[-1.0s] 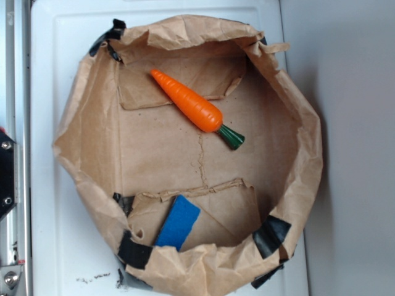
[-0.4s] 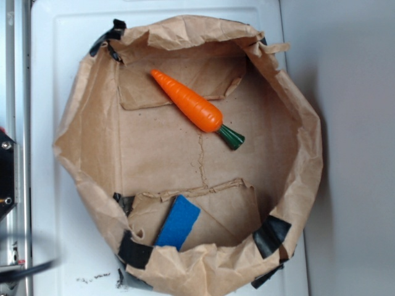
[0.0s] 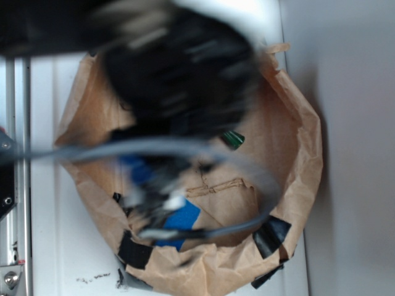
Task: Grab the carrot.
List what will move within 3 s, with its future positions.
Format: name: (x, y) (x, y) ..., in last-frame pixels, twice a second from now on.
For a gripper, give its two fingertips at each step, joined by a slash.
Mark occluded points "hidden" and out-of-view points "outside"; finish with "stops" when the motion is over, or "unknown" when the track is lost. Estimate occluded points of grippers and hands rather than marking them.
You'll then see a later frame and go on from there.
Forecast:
orange toy carrot: (197, 110) (197, 110) (197, 110) (196, 112) (189, 125) (181, 137) (166, 147)
robot gripper: (148, 114)/(210, 125) (184, 95)/(254, 108) (160, 83)/(220, 105) (164, 87)/(214, 104) (168, 113)/(205, 118) (173, 140)/(196, 132) (159, 153)/(184, 141)

